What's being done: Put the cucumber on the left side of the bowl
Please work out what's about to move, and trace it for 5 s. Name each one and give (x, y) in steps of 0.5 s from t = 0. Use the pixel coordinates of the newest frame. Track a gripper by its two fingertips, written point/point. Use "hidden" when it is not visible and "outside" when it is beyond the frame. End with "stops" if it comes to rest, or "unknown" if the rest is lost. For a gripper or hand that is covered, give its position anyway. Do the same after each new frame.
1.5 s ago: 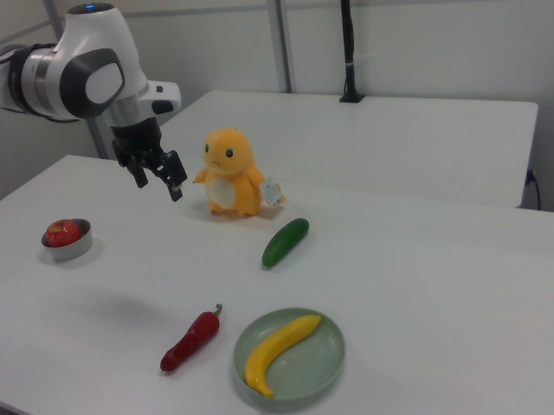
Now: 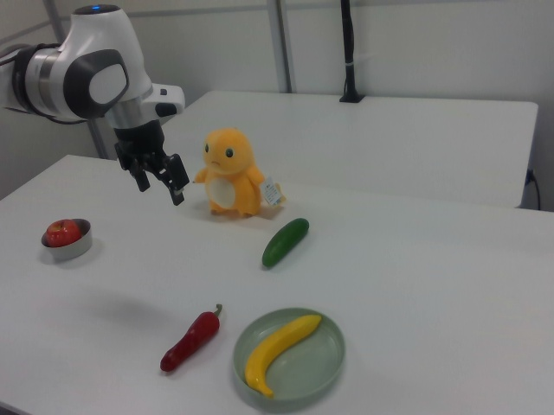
green cucumber: (286, 242) (286, 242) (286, 242) (286, 242) (286, 242) (286, 242) (287, 242) (288, 243) (257, 233) (214, 220) (153, 210)
gripper: (180, 202)/(149, 190) (186, 206)/(155, 194) (212, 216)/(181, 202) (260, 218)/(228, 210) (291, 221)/(259, 216) (297, 230)/(266, 226) (301, 242)/(270, 240) (300, 247)/(280, 246) (297, 237)/(281, 237) (234, 225)/(217, 224) (159, 213)/(143, 210)

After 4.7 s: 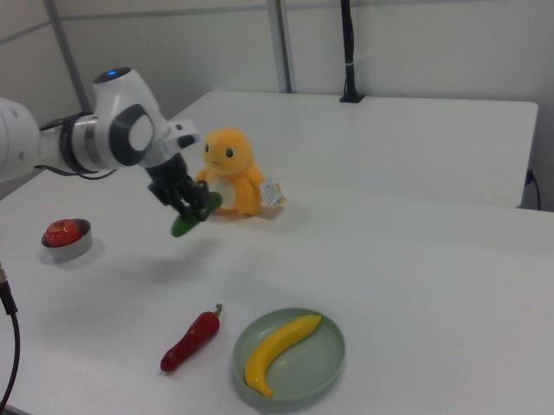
green cucumber: (197, 214) (122, 207) (49, 201) (41, 210) (33, 220) (26, 229) (26, 238) stops
gripper: (208, 219)/(192, 218) (127, 203)/(112, 199) (57, 207)/(43, 201) (28, 226)/(13, 221) (28, 231)/(12, 226) (32, 233)/(16, 228) (37, 231)/(13, 225) (35, 214)/(7, 206) (21, 160)/outside (106, 171)/(75, 172) (174, 203)/(142, 192)

